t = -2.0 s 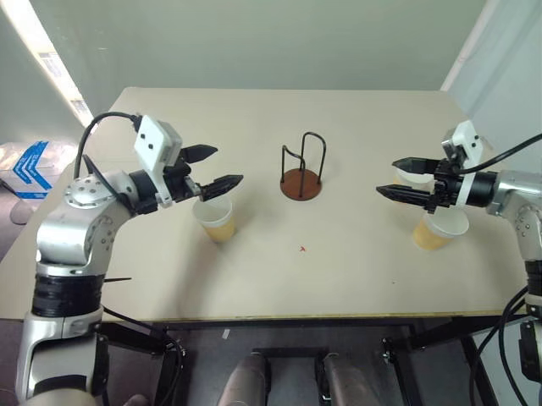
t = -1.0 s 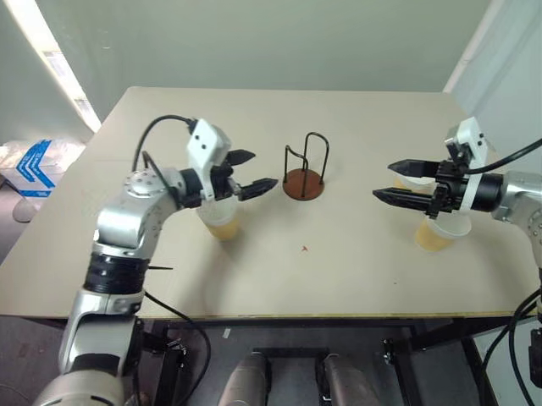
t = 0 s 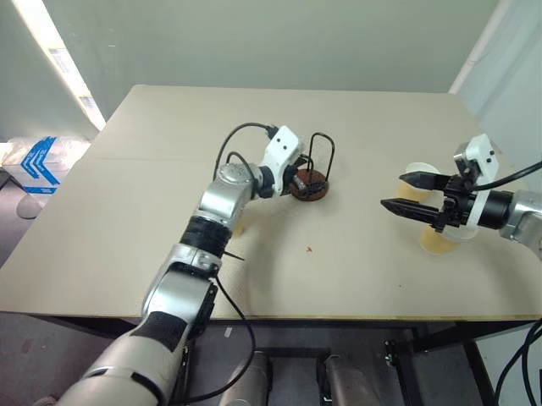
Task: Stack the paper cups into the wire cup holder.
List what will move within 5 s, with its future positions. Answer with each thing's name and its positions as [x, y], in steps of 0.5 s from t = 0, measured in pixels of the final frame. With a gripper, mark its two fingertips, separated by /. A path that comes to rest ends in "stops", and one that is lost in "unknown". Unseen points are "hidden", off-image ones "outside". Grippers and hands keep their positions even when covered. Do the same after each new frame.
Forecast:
wire cup holder with wooden base: [305, 171] [315, 173] [326, 177] [324, 195] [322, 214] [321, 228] stops
yellow and white paper cup: [415, 184] [415, 184] [415, 184] [415, 184] [415, 184] [415, 184] [415, 184] [415, 184] [415, 180] [414, 163] [362, 170]
left gripper: [308, 158]/[328, 184] [323, 167]/[333, 176] [329, 173]/[335, 178] [327, 186]/[328, 201] [325, 198]/[321, 224] [321, 206]/[312, 242] [290, 183]/[288, 220] [260, 161]/[265, 199] [240, 149]/[250, 187] [238, 155]/[248, 191] [244, 160]/[253, 195]
right gripper: [399, 177]/[380, 201] [397, 176]/[379, 200] [398, 176]/[379, 200] [401, 179]/[384, 206] [405, 182]/[388, 212] [406, 185]/[390, 217] [410, 177]/[397, 208] [415, 168]/[403, 199] [416, 165]/[405, 192] [418, 161]/[403, 177] [368, 180]/[358, 195]

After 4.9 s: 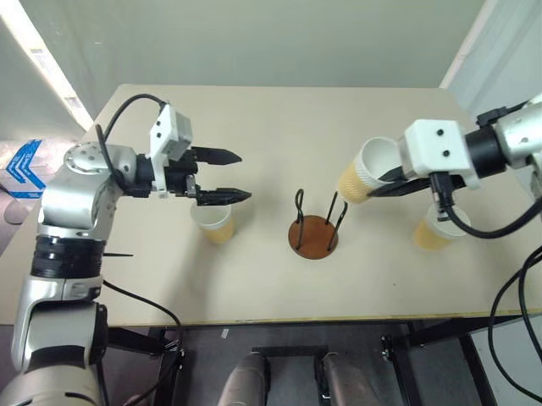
yellow and white paper cup: [371, 169] [324, 174] [320, 200] [318, 216] [318, 219] [318, 219] [318, 219] [318, 219] [318, 219] [322, 220] [324, 221]
yellow and white paper cup: [216, 217] [216, 217] [216, 217] [216, 217] [216, 217] [216, 217] [216, 217] [241, 196] [267, 155] [307, 161] [327, 181]
left gripper: [242, 159]/[252, 195] [252, 162]/[261, 197] [252, 162]/[261, 197] [243, 160]/[252, 200] [225, 179]/[230, 222] [222, 194]/[224, 230] [229, 217]/[232, 229] [246, 196]/[251, 207] [266, 151]/[274, 165] [305, 157]/[311, 171] [328, 178]/[332, 191]
right gripper: [378, 178]/[367, 195] [330, 184]/[324, 199] [327, 195]/[332, 209] [334, 168]/[336, 203] [357, 157]/[355, 196] [361, 159]/[357, 198] [361, 162]/[357, 201] [378, 174]/[376, 213] [380, 194]/[381, 235] [383, 204]/[382, 247] [398, 193]/[393, 235]

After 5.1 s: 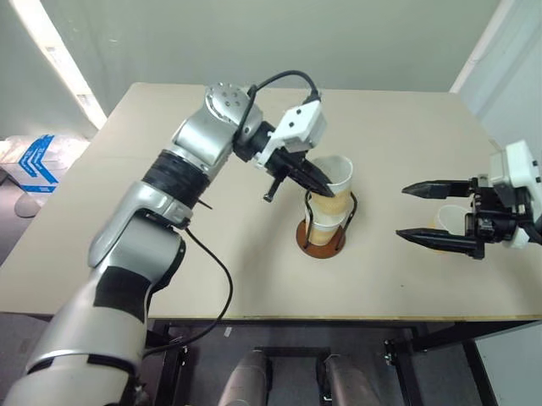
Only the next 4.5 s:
yellow and white paper cup: [330, 185] [332, 190] [329, 214] [327, 214] stops
yellow and white paper cup: [444, 228] [444, 228] [444, 228] [445, 227] [446, 226] [431, 215] [370, 188] [340, 184] [330, 198] [325, 208]
left gripper: [332, 183]/[335, 195] [334, 189]/[336, 201] [341, 179]/[328, 212] [308, 168]/[303, 203] [274, 156]/[278, 193] [249, 154]/[256, 191] [239, 169]/[246, 205] [239, 176]/[246, 212] [243, 172]/[250, 209] [242, 171]/[251, 207]
right gripper: [401, 190]/[395, 232] [411, 170]/[401, 211] [423, 161]/[412, 200] [430, 184]/[420, 214] [438, 208]/[428, 228] [431, 219]/[422, 229] [373, 196]/[366, 209] [344, 194]/[340, 206] [336, 179]/[334, 203] [335, 146]/[335, 189]

